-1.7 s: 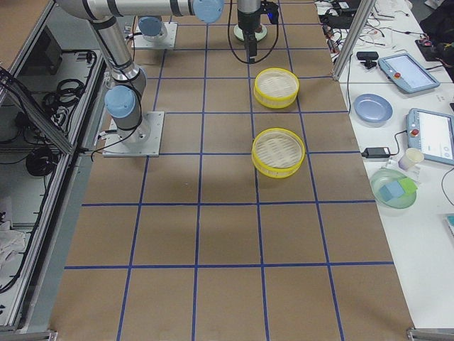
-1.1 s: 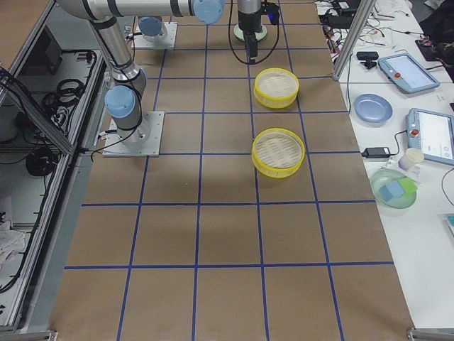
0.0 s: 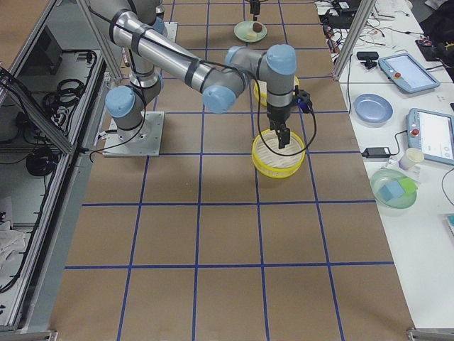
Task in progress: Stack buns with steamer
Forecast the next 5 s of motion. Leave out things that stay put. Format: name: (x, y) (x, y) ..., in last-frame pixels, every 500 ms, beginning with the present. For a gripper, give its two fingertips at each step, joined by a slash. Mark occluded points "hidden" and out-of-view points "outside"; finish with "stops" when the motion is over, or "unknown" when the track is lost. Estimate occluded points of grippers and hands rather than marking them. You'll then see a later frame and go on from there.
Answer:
yellow steamer tray: (278, 152) (278, 152) (278, 152) (278, 152) (278, 151) (279, 150) (281, 138) (283, 121) (284, 104) (284, 96) (282, 85)
white bun: (252, 33) (252, 33) (252, 33) (263, 29) (271, 31) (275, 49) (273, 64) (270, 70) hidden hidden hidden
robot's left gripper: (252, 15)/(255, 22) (251, 28)/(254, 34) (250, 34)/(253, 39) (258, 30)/(259, 31) (272, 30)/(273, 31) (279, 48)/(279, 48) (273, 68)/(274, 68) (268, 70)/(275, 71) (267, 69)/(276, 69) (270, 63)/(279, 63) (272, 34)/(279, 36)
robot's right gripper: (274, 131)/(281, 148) (283, 157)/(292, 174) (284, 161)/(292, 179) (284, 167)/(288, 177) (284, 172)/(286, 175) (287, 171)/(288, 173) (290, 157)/(290, 158) (293, 137)/(293, 138) (290, 120)/(291, 122) (290, 115)/(290, 116) (287, 102)/(287, 103)

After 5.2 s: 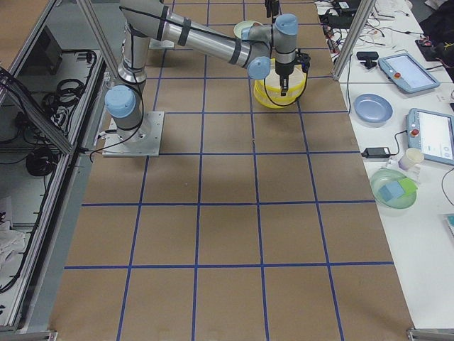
brown bun: hidden hidden hidden hidden hidden hidden (268, 26) (275, 36) (279, 46) (277, 55) (276, 63)
robot's left gripper: (269, 20)/(274, 25) (261, 8)/(260, 16) (263, 18)/(258, 26) (261, 25)/(256, 31) (259, 27)/(255, 32) (259, 29)/(259, 30) (270, 26)/(270, 27) (281, 31)/(282, 32) (281, 45)/(282, 45) (277, 55)/(282, 54) (274, 50)/(283, 49)
robot's right gripper: (283, 95)/(284, 96) (280, 90)/(280, 91) (279, 92)/(279, 94) (277, 93)/(277, 94) (278, 76)/(279, 86) (260, 45)/(262, 59) (247, 39)/(249, 52) stops

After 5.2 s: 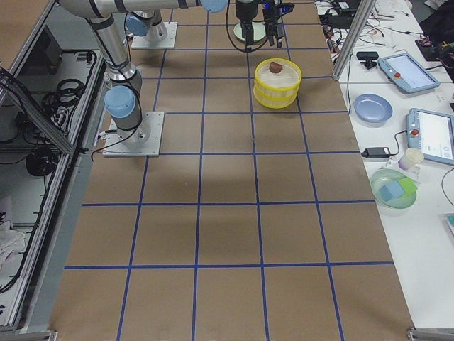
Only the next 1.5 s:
robot's left gripper: (273, 46)/(280, 48) (264, 25)/(271, 31) (257, 5)/(262, 13) outside/(260, 6)

